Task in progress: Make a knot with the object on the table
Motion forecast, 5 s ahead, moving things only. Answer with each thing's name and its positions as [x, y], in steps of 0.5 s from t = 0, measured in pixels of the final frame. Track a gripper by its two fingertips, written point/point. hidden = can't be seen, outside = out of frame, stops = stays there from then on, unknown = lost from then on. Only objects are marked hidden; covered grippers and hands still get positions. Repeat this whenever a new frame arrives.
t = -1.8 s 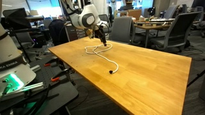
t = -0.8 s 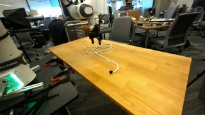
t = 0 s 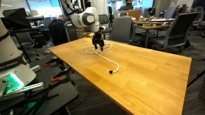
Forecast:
gripper: [102, 51]/[97, 49] [104, 49]/[98, 47] [104, 52]/[100, 50] [105, 50]/[104, 50] [107, 45]/[106, 45] [97, 35]/[97, 35] [97, 42]/[95, 41] [104, 44]/[99, 42] [103, 46]/[99, 44] [104, 48]/[101, 47] [105, 46]/[105, 46]

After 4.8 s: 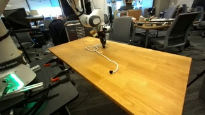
white rope with black tip: [102, 54] [104, 52] [107, 48] [115, 41] [121, 35] [114, 39] [102, 46] [99, 46] [98, 48] [98, 50] [98, 50]
gripper: [104, 48]/[103, 47] [108, 36]/[108, 36] [113, 12]/[113, 11] outside outside outside outside [89, 13]/[88, 12] [88, 19]/[84, 17] [98, 37]/[91, 37] [102, 43]/[94, 44]

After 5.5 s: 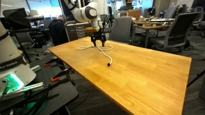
gripper: [103, 47]/[96, 46] [108, 43]/[100, 45] [112, 42]/[103, 45] [110, 52]/[101, 55] [109, 55]/[103, 55] [107, 54]/[105, 54] [111, 52]/[107, 52] [121, 42]/[120, 42] [118, 42]/[111, 43] [113, 42]/[104, 44] [108, 48]/[100, 50]

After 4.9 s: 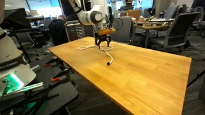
white rope with black tip: [98, 49] [98, 49] [98, 50] [98, 50] [98, 50] [98, 50] [98, 50] [98, 50] [98, 50] [98, 50] [103, 49]
gripper: [108, 47]/[100, 49] [106, 52]/[101, 53] [102, 53]/[101, 53] [110, 48]/[108, 48] [120, 36]/[115, 36] [112, 39]/[103, 40] [107, 42]/[99, 42] [102, 43]/[95, 43] [100, 45]/[97, 45] [98, 47]/[98, 47] [102, 46]/[101, 46]

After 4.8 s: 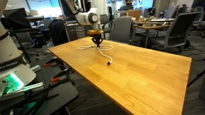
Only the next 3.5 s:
white rope with black tip: [98, 50] [109, 47] [116, 43] [121, 37] [126, 31] [126, 38] [114, 43] [110, 43]
gripper: [99, 47]/[98, 47] [111, 38]/[110, 38] [118, 19]/[118, 19] outside outside outside outside outside

